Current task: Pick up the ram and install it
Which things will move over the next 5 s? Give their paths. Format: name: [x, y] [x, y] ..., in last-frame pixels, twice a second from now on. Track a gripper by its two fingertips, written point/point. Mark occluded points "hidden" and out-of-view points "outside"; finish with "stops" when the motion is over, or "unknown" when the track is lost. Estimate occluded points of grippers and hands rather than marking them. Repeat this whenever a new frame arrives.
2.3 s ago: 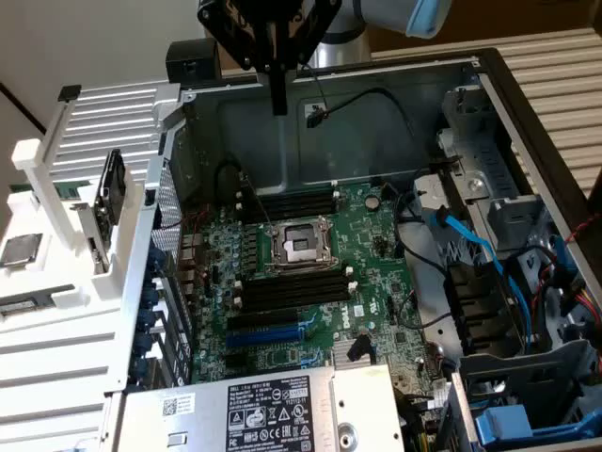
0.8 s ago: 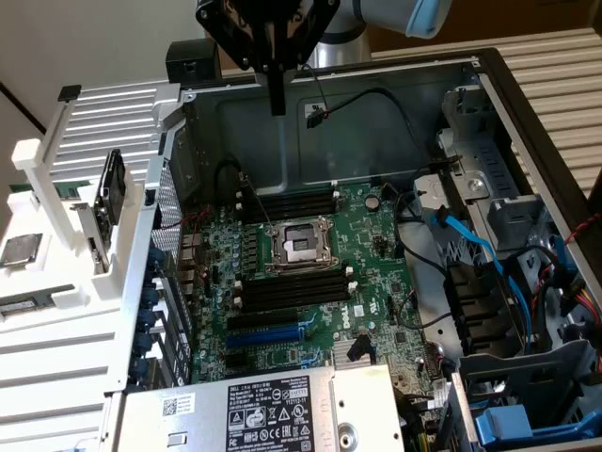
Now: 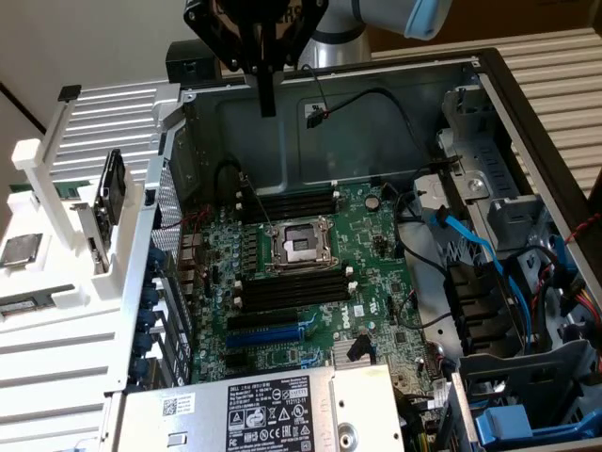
black robot gripper: [265, 116]/[273, 115] [256, 116]/[263, 115] [248, 117]/[256, 116] [244, 118]/[251, 117] [241, 119]/[249, 118] [231, 120]/[239, 119] [217, 121]/[225, 120] [201, 123]/[208, 122] [184, 125]/[192, 124] [167, 127]/[175, 126] [151, 129]/[159, 128]

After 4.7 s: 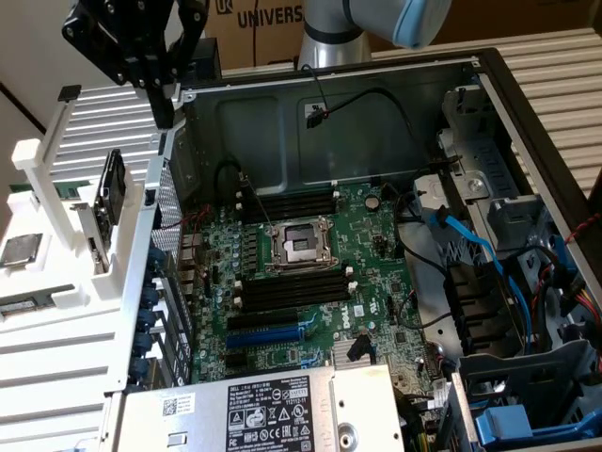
black robot gripper: [162, 127]/[169, 126] [145, 129]/[152, 129] [127, 131]/[135, 130] [110, 133]/[118, 132] [83, 136]/[90, 135] [55, 139]/[63, 138] [31, 142]/[39, 141] [14, 140]/[21, 140] [0, 134]/[7, 133] outside outside

